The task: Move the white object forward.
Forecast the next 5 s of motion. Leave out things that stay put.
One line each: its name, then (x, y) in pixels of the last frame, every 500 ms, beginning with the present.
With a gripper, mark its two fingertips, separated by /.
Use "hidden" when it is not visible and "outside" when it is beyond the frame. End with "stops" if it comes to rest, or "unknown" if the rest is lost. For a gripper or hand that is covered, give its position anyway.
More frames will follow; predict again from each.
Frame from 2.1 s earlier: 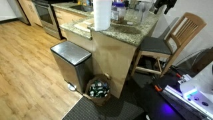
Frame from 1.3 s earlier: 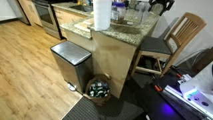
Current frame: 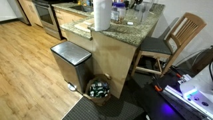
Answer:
gripper: (131, 7)/outside (140, 1)/outside (143, 2)/outside (145, 7)/outside (141, 9)/(140, 4) (139, 14)/(139, 9) (135, 20)/(135, 15) (134, 20)/(134, 15) (136, 23)/(136, 19) (136, 23)/(136, 20) (133, 26)/(134, 22)

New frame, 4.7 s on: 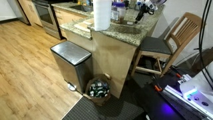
small white case: (130, 23) (130, 23) (130, 23) (130, 23) (130, 23) (132, 25) (135, 28) (135, 30) stops
gripper: (136, 24)/(136, 20) (133, 25)/(133, 22) (131, 25)/(132, 21) (131, 25)/(131, 23) (130, 24)/(130, 23) (133, 27)/(132, 26) (138, 30)/(136, 29) (139, 31)/(136, 30) (137, 32)/(133, 31) stops

